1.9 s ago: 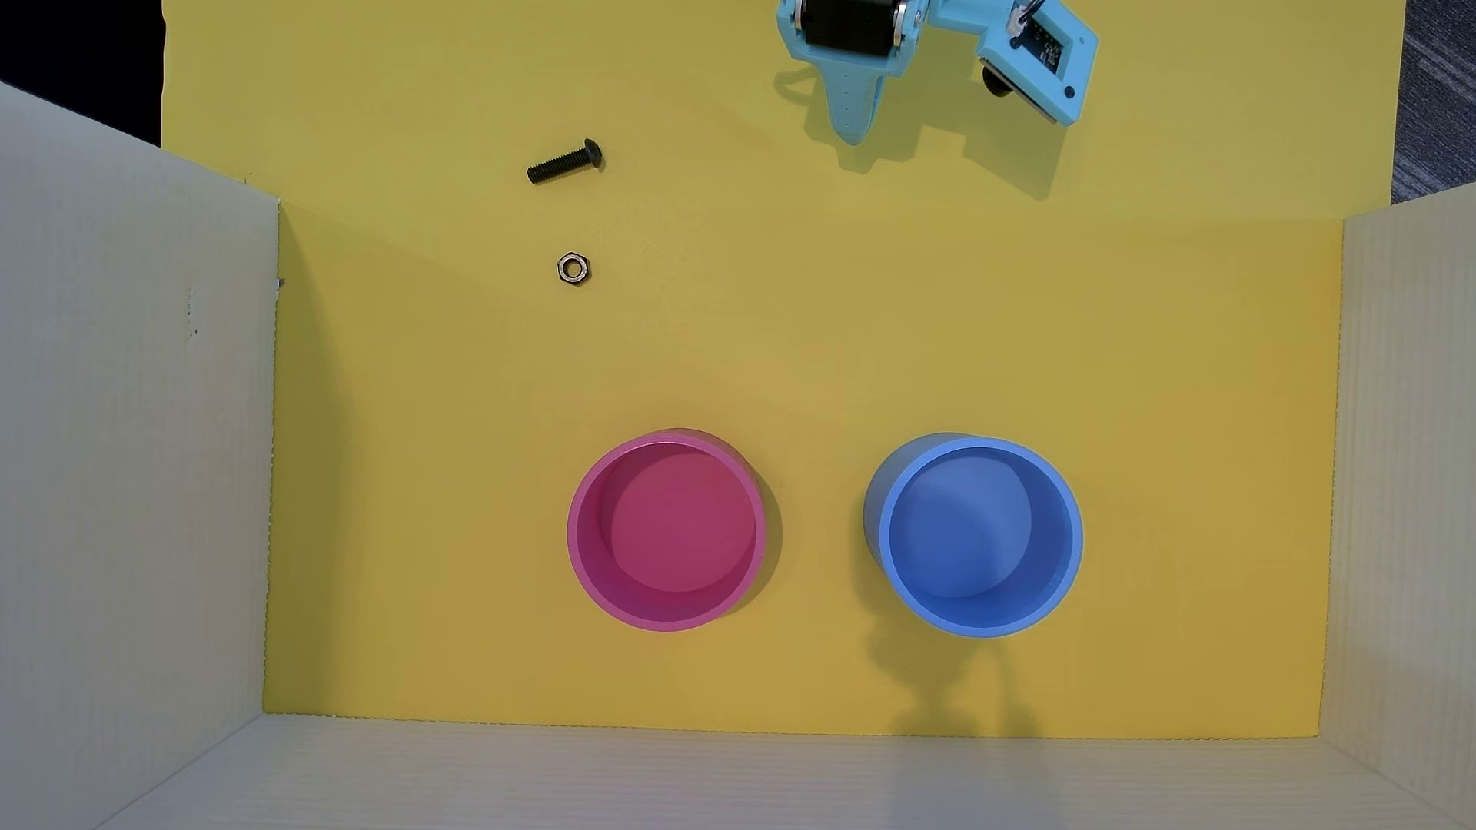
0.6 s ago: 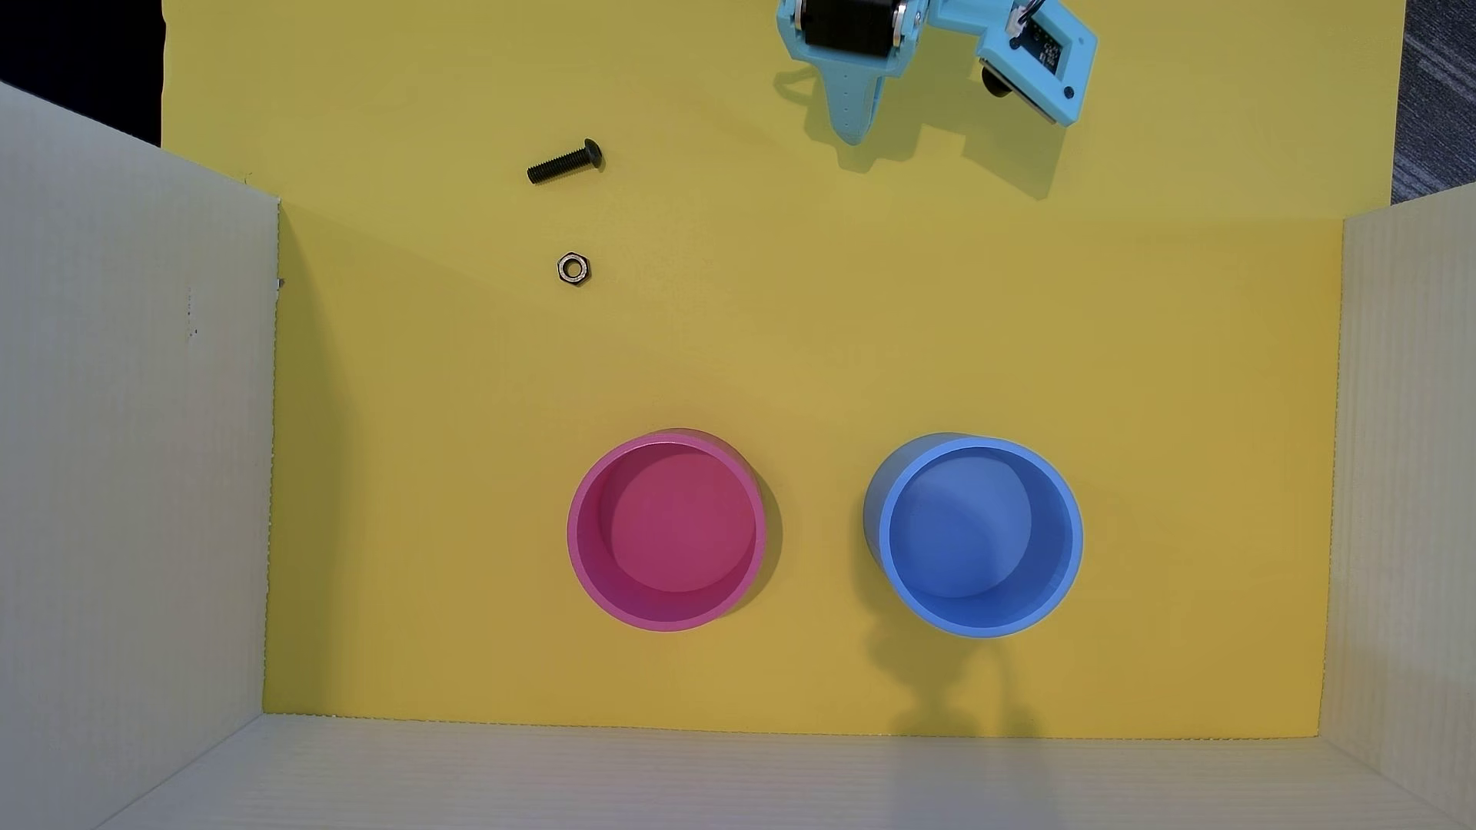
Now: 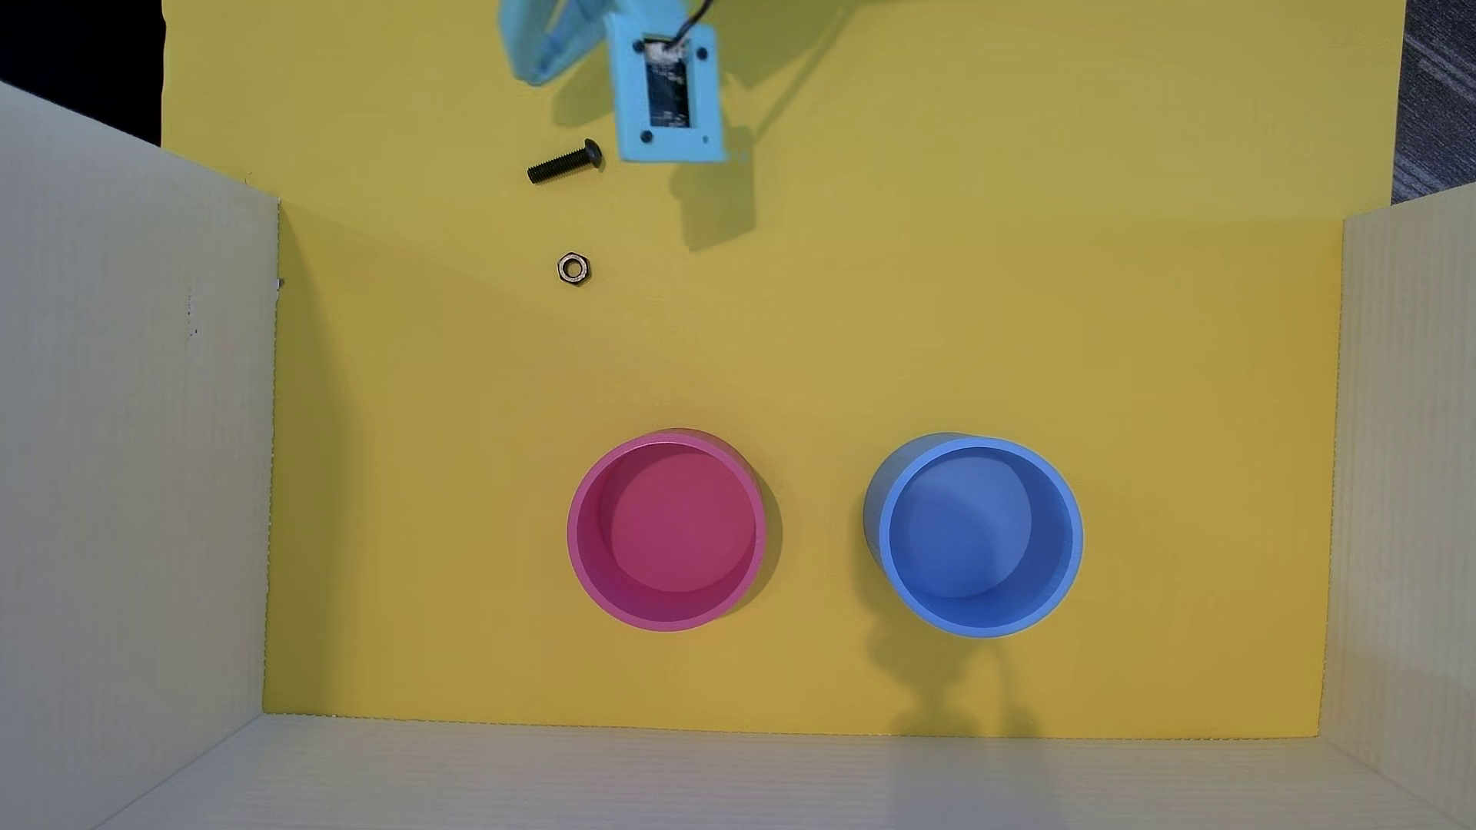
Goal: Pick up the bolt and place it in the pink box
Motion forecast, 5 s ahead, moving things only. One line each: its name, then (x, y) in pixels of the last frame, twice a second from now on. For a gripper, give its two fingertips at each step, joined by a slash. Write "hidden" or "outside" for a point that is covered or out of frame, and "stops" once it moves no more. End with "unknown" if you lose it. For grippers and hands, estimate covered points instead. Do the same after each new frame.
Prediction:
black bolt: (567, 161) (567, 161) (567, 161) (567, 161) (567, 161) (567, 162) (569, 171) (574, 195) (571, 229) (568, 242) (567, 244)
gripper: (530, 80)/(529, 80) (496, 64)/(495, 65) (488, 49)/(487, 49) (476, 56)/(475, 57) (455, 111)/(454, 112) (518, 157)/(516, 171) (556, 117)/(550, 168) (578, 133)/(575, 183) (577, 156)/(572, 204) (574, 172)/(565, 217) (565, 186)/(551, 229)

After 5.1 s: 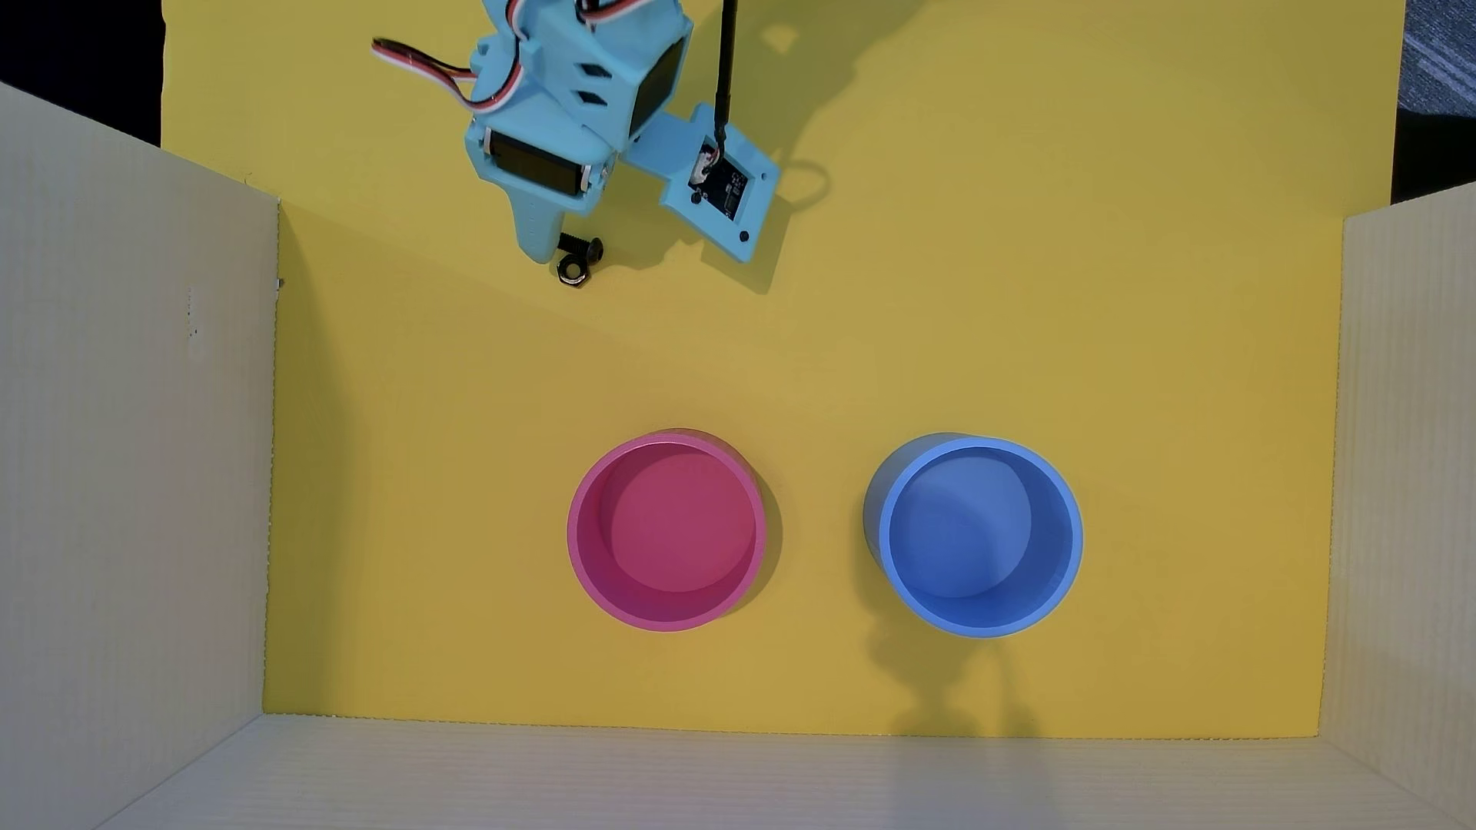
black bolt: (567, 244) (567, 244) (566, 247) (561, 256) (552, 258) (570, 316) (604, 413) (669, 489) hidden hidden hidden
gripper: (566, 185)/(553, 229) (560, 204)/(544, 249) (574, 198)/(558, 244) (565, 233)/(563, 239) (554, 243)/(553, 249) (529, 257)/(527, 263) (601, 388)/(600, 394) (686, 487)/(685, 494) (675, 569)/(674, 576) (681, 547)/(678, 563) (688, 509)/(688, 512)

